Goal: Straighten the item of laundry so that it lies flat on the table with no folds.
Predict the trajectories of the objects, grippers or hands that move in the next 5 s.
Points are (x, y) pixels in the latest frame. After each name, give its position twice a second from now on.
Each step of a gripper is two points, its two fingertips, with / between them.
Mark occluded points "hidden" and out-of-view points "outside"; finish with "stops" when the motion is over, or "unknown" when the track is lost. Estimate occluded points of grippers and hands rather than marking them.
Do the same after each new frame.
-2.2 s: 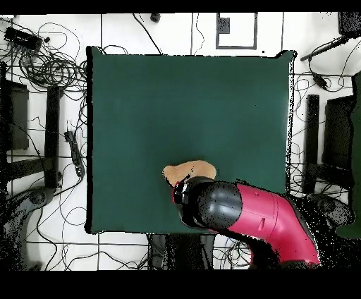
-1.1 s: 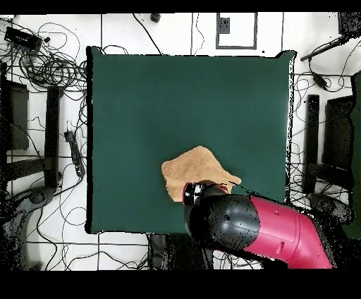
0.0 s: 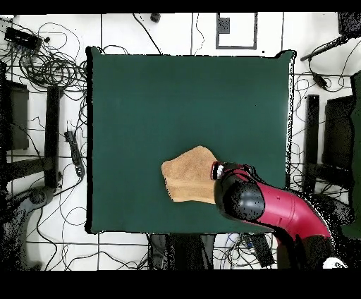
gripper: (221, 162)/(233, 163) (232, 169)/(244, 171) (228, 169)/(240, 169) (227, 168)/(238, 168) (221, 166)/(233, 166) (203, 159)/(215, 158) (202, 158)/(214, 157) (206, 160)/(218, 160) (209, 161)/(222, 161) stops

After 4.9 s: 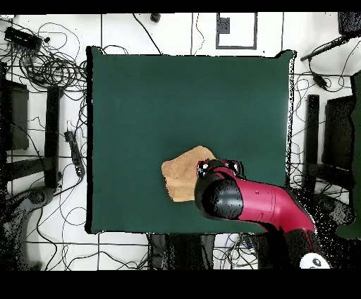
gripper: (211, 160)/(223, 160) (211, 160)/(223, 160) (211, 160)/(223, 160) (211, 160)/(223, 160) (211, 160)/(223, 160) (215, 162)/(228, 162) (210, 166)/(222, 166) (202, 177)/(213, 177) (202, 181)/(213, 181) (203, 181)/(214, 182) (225, 182)/(236, 184)

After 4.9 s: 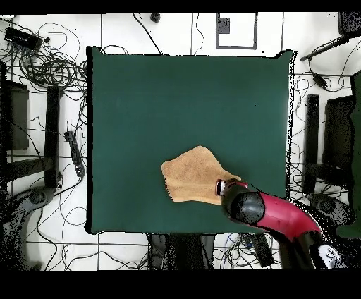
gripper: (228, 183)/(239, 185) (243, 193)/(253, 196) (236, 191)/(247, 193) (235, 189)/(246, 191) (235, 192)/(246, 194) (236, 190)/(248, 192) (239, 189)/(251, 191) (244, 190)/(255, 192) (242, 193)/(254, 195) (243, 193)/(255, 195) (236, 196)/(247, 198)

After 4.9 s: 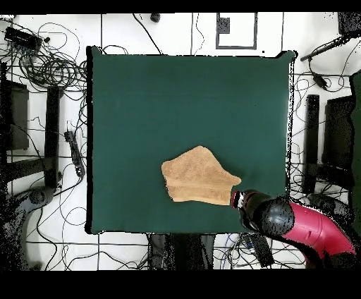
gripper: (239, 195)/(251, 197) (233, 197)/(245, 199) (225, 199)/(236, 200) (218, 202)/(228, 202) (217, 203)/(227, 203) (217, 203)/(227, 203) (221, 203)/(231, 203) (221, 202)/(232, 202) (222, 199)/(233, 199) (222, 195)/(232, 195) (224, 187)/(235, 187)

